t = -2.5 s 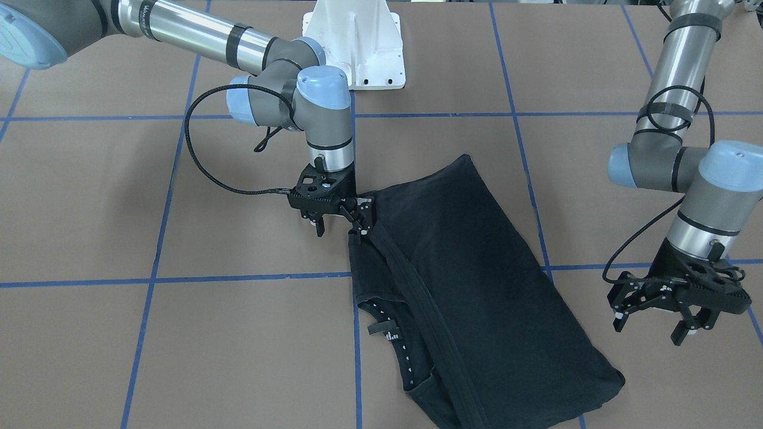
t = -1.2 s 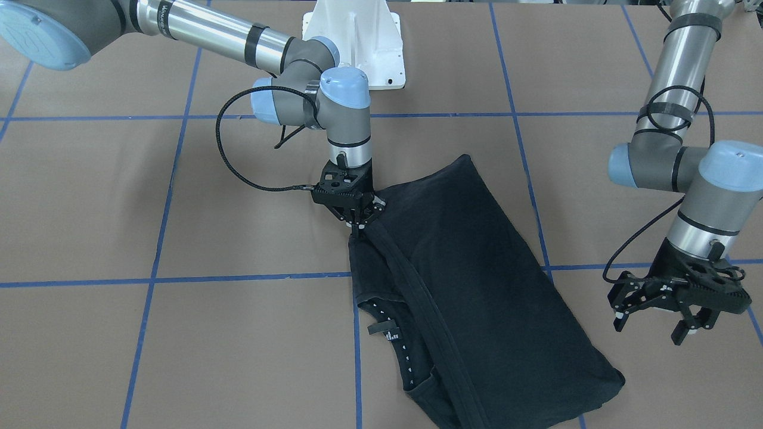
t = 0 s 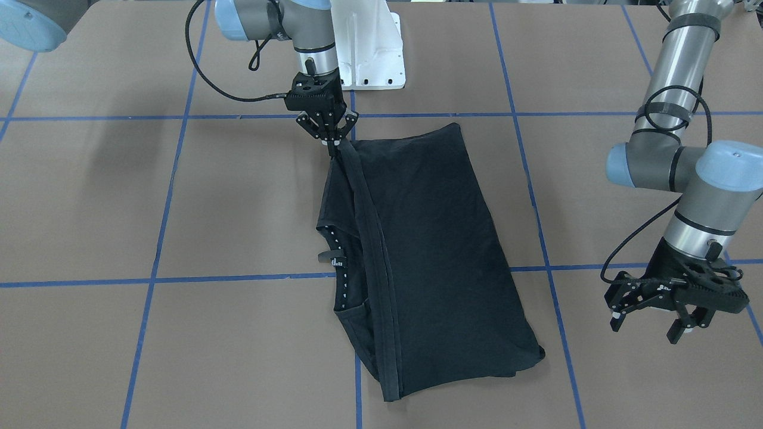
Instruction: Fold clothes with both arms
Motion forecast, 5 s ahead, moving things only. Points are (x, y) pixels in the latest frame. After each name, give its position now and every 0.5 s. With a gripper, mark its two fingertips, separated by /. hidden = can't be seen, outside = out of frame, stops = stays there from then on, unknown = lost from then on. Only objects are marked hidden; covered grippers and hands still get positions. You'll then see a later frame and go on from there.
robot's right gripper: (334, 156)/(334, 156) (335, 146)/(330, 146) (347, 148)/(313, 149) (379, 202)/(335, 199) (381, 233)/(340, 229) (383, 236)/(344, 231) (380, 236)/(341, 231) (371, 235)/(332, 231) (337, 231)/(298, 228) (301, 226)/(258, 224) (352, 199)/(309, 198)

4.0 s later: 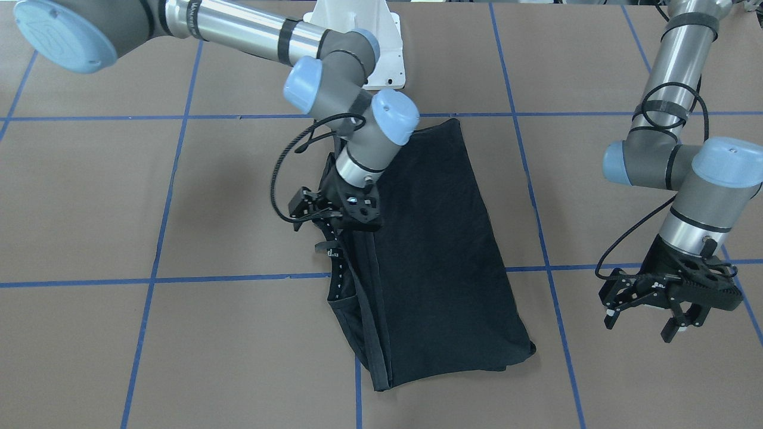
black T-shirt: (420, 255) (420, 255) (420, 255) (420, 255) (420, 255) (420, 255) (420, 255) (420, 255) (418, 254) (411, 250) (404, 246)
robot's right gripper: (336, 231)/(296, 228) (301, 226)/(258, 224) (352, 199)/(310, 197) (371, 158)/(334, 158) (360, 148)/(331, 151) (352, 147)/(335, 150) (351, 145)/(336, 147) (340, 148)/(340, 148) (308, 147)/(308, 147) (313, 137)/(295, 138) (338, 168)/(299, 172)

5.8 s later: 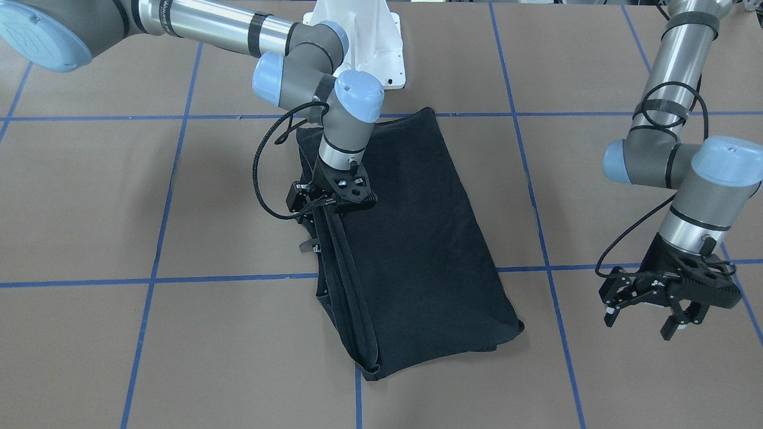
robot's left gripper: (661, 337)/(608, 324) (660, 337)/(608, 324) (661, 337)/(608, 325) (652, 333)/(600, 320) (606, 278)/(561, 263) (527, 185)/(489, 172) (484, 145)/(450, 137) (469, 131)/(435, 126) (448, 122)/(417, 118) (439, 120)/(417, 117) (430, 119)/(422, 118)
robot's right gripper: (339, 215)/(300, 220) (318, 224)/(279, 230) (275, 252)/(231, 259) (314, 260)/(267, 269) (295, 245)/(246, 256) (252, 192)/(201, 203) (258, 174)/(209, 183) stops

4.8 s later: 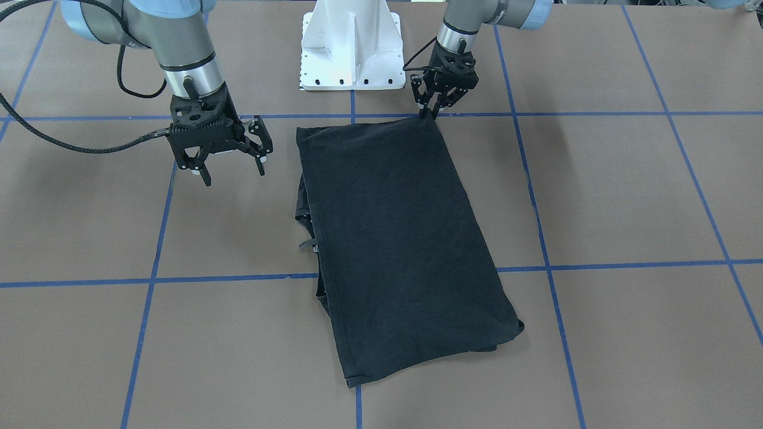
black T-shirt: (401, 247) (401, 247) (401, 247) (403, 247) (403, 247) (403, 247) (403, 247) (403, 246) (403, 246) (396, 238) (385, 228)
robot's left gripper: (435, 119)/(418, 117) (428, 118)/(427, 118) (435, 117)/(434, 117) (436, 116)/(435, 116) (435, 116)/(434, 116) (434, 116)/(433, 115) (434, 116)/(433, 116) (434, 116)/(433, 116) (434, 117)/(433, 116) (432, 113)/(431, 113) (430, 109)/(429, 109)
robot's right gripper: (261, 174)/(212, 183) (271, 170)/(223, 179) (300, 158)/(256, 163) (317, 167)/(278, 165) (327, 187)/(291, 186) (328, 186)/(299, 185) (327, 184)/(305, 184) (318, 185)/(316, 185) (319, 181)/(318, 181) (322, 155)/(320, 155) (318, 143)/(317, 143)

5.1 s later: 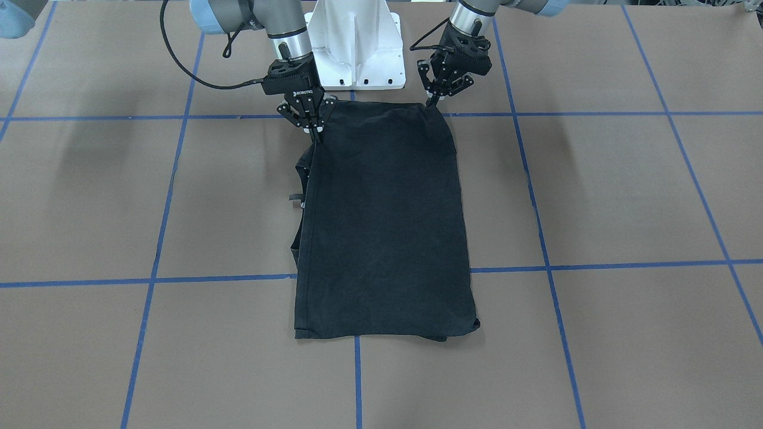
black T-shirt: (383, 225) (383, 235) (383, 245) (383, 256) (382, 271) (382, 286) (379, 298) (375, 303) stops
robot's left gripper: (432, 109)/(431, 109) (443, 124)/(442, 124) (456, 152)/(455, 152) (479, 214)/(477, 214) (476, 270)/(475, 269) (473, 310)/(471, 309) (476, 323)/(474, 322) (477, 324)/(474, 324) (528, 315)/(485, 305) (569, 305)/(520, 290) (570, 304)/(521, 289)
robot's right gripper: (317, 144)/(316, 144) (313, 155)/(311, 155) (315, 166)/(313, 166) (314, 200)/(312, 200) (315, 251)/(313, 251) (317, 290)/(314, 290) (311, 311)/(309, 311) (312, 318)/(300, 315) (351, 309)/(303, 303) (378, 268)/(341, 263) (369, 251)/(367, 250)

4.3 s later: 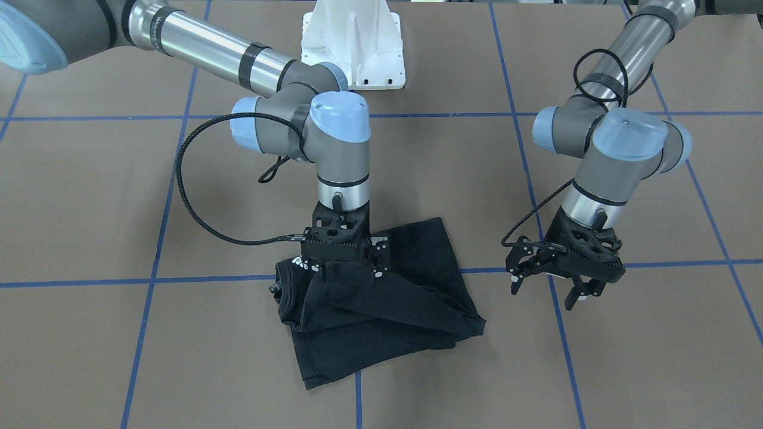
black T-shirt: (374, 303) (374, 303) (374, 303) (374, 303) (374, 303) (374, 303) (374, 303) (374, 303) (374, 303) (369, 306) (361, 311)
robot's left gripper: (563, 307)/(514, 292) (570, 305)/(521, 289) (570, 304)/(520, 289) (573, 302)/(523, 287) (578, 296)/(528, 281) (580, 295)/(530, 280) (580, 295)/(530, 280) (581, 295)/(531, 280) (582, 295)/(532, 280) (582, 295)/(532, 280) (586, 287)/(536, 273)
robot's right gripper: (371, 284)/(323, 280) (376, 252)/(364, 251) (358, 262)/(358, 262) (333, 308)/(333, 308) (353, 326)/(353, 326) (368, 273)/(347, 273) (365, 253)/(334, 266) (357, 265)/(329, 278) (352, 274)/(335, 282) (324, 314)/(323, 314) (313, 355)/(311, 355)

